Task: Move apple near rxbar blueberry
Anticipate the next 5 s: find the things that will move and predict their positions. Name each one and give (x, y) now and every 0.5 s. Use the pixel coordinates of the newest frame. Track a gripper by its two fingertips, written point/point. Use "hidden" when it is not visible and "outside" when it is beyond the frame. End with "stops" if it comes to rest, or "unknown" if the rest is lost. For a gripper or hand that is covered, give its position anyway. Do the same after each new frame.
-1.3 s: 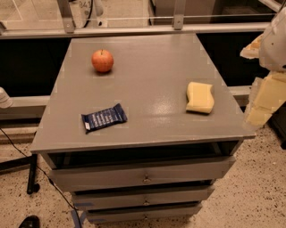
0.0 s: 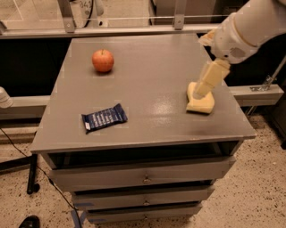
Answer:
robot gripper with yellow fingers: (196, 95)/(200, 41) (170, 79)/(179, 29) (149, 68)/(162, 24) (143, 68)/(158, 25) (133, 65)/(153, 27) (119, 65)/(141, 32) (105, 65)/(128, 37) (97, 69)/(118, 42) (90, 69)/(107, 47) (93, 67)/(102, 52) (95, 65)/(103, 52)

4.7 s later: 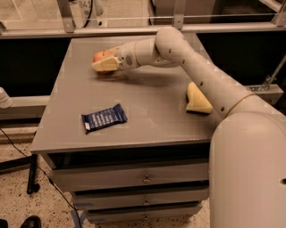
red apple: (104, 62) (106, 60) (108, 57) (113, 68) (121, 81) (122, 88) (123, 91) (123, 91) stops
robot gripper with yellow fingers: (94, 66)/(101, 54) (95, 64)/(103, 51) (97, 61)/(106, 48) (102, 72)/(110, 58) (109, 85)/(118, 70) (110, 93)/(119, 77) (111, 97)/(120, 80) (112, 99)/(122, 79) (112, 101)/(129, 73) (121, 104)/(142, 67) (150, 99)/(177, 55)

